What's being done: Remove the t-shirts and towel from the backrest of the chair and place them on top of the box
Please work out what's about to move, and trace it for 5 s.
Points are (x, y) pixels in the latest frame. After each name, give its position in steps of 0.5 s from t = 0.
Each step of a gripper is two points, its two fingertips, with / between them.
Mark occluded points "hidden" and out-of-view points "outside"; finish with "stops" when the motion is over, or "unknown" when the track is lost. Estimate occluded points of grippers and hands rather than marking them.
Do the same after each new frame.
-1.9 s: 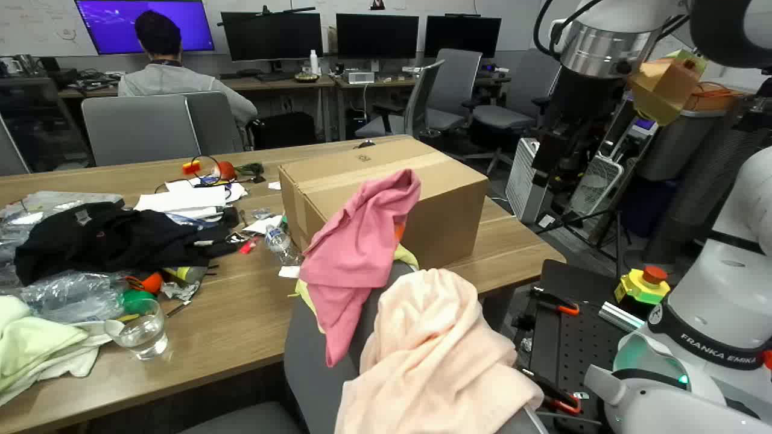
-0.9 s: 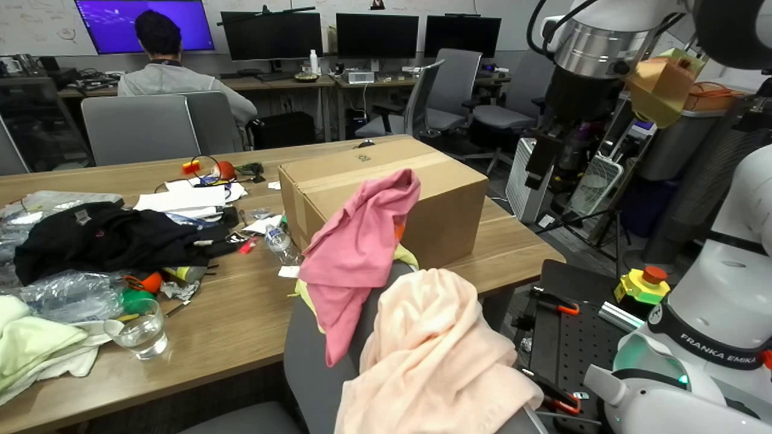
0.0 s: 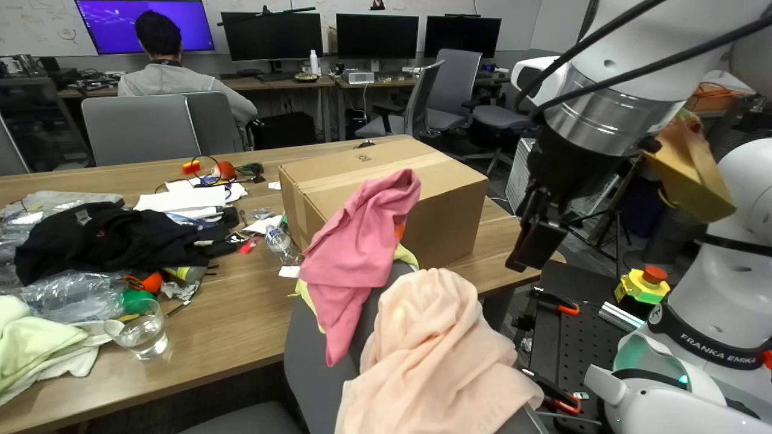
peach t-shirt: (433, 362) (433, 362) (433, 362) (433, 362) (431, 360) (428, 355) (426, 336) (429, 265) (430, 178) (431, 131) (439, 119)
gripper: (521, 216)/(513, 264) (520, 249)/(511, 306) (512, 283)/(502, 351) (480, 314)/(467, 392) (453, 300)/(434, 373) (442, 308)/(428, 356) (434, 315)/(431, 324) (438, 233)/(435, 240) (439, 120)/(435, 125) (438, 79)/(434, 83) (452, 71)/(448, 75)

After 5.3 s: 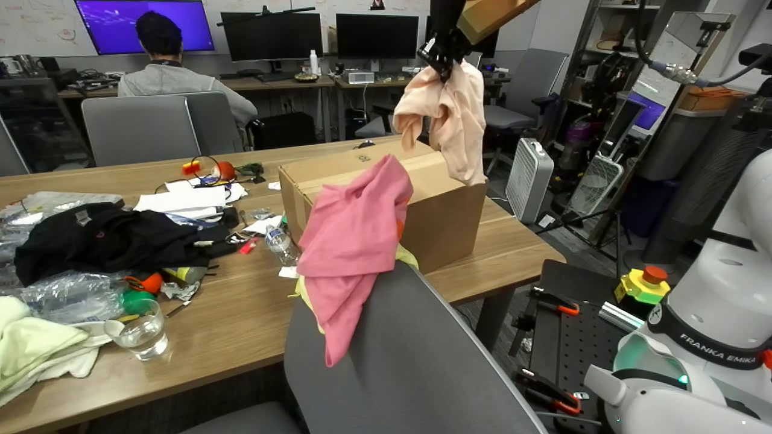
peach t-shirt: (445, 117) (424, 143) (407, 166) stops
gripper: (450, 77)/(446, 79) (415, 66)/(411, 68) (443, 27)/(421, 34) (478, 30)/(440, 47) (456, 102)/(423, 129) (457, 141)/(433, 178) (462, 158)/(447, 199) (455, 170)/(447, 210) (435, 176)/(425, 216) (424, 193)/(416, 237) (412, 197)/(399, 241)

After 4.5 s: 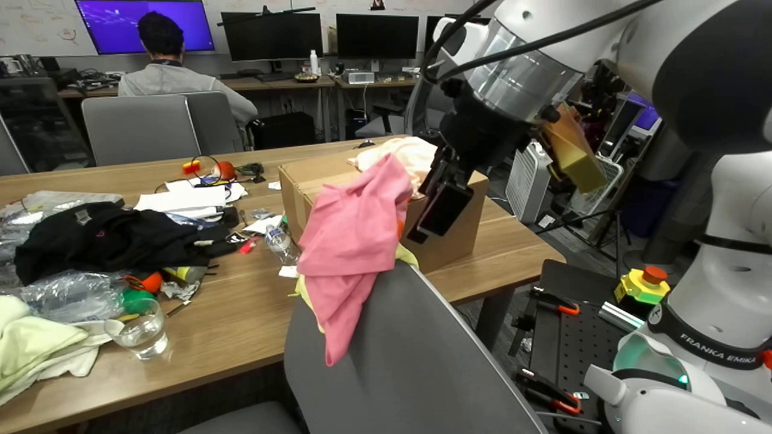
pink t-shirt: (351, 247) (351, 247) (351, 247) (351, 247) (350, 248) (349, 250) (352, 247) (342, 221) (345, 160) (350, 96) (361, 87)
gripper: (423, 194)/(415, 238) (411, 197)/(398, 241) (398, 192)/(379, 236) (398, 198)/(378, 245) (393, 207)/(380, 236) (388, 211)/(387, 213) (386, 188)/(385, 190) (371, 111)/(369, 112) (359, 35)/(357, 35) outside outside

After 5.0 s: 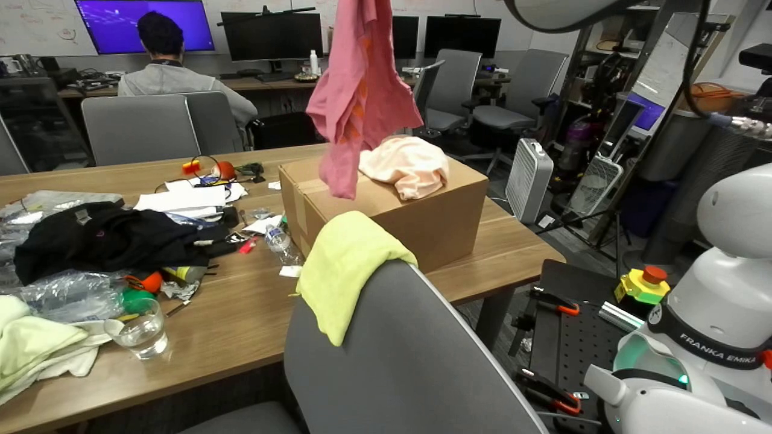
pink t-shirt: (361, 87) (375, 118) (389, 149) (398, 170) stops
gripper: outside outside (435, 7)/(400, 18) (449, 48)/(412, 74) (463, 68)/(435, 100) (461, 94)/(444, 130) (458, 134)/(450, 176) (457, 181)/(458, 232) (454, 215)/(456, 273) (447, 241)/(447, 308) (439, 245)/(435, 315)

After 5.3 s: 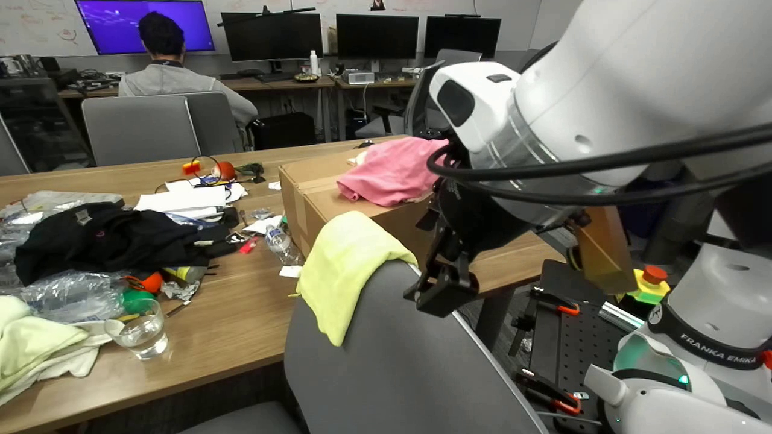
yellow towel: (346, 268) (346, 268) (346, 268) (346, 268) (346, 260) (345, 251) (346, 241) (346, 212) (344, 167) (349, 129) (368, 102)
gripper: (421, 229)/(413, 295) (381, 201)/(368, 257) (365, 201)/(350, 251) (367, 205)/(351, 251) (368, 210)/(351, 253) (360, 224)/(351, 247) (357, 221)/(355, 225) (350, 190)/(347, 194) (330, 127)/(327, 130) (346, 92)/(342, 94) (370, 58)/(366, 60)

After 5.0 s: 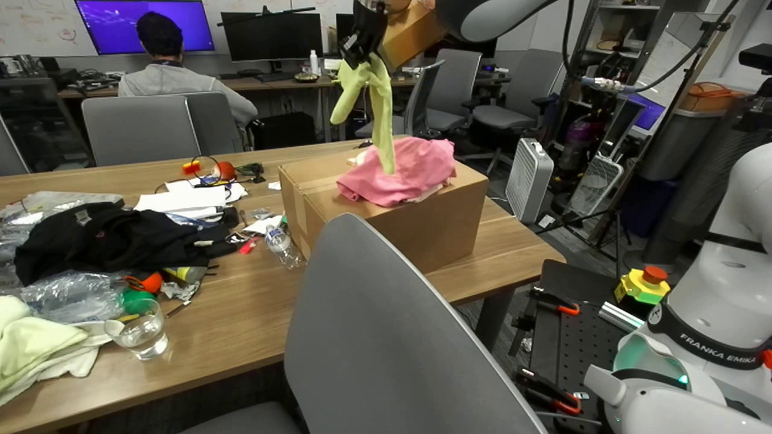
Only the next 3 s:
yellow towel: (368, 102) (386, 100) (374, 94) (366, 120) (359, 151) (357, 159) (357, 159)
gripper: (370, 58)/(366, 60) (390, 55)/(387, 58) (375, 47)/(372, 50) (382, 32)/(367, 44) (389, 24)/(356, 52) (407, 28)/(374, 57) (457, 40)/(432, 63)

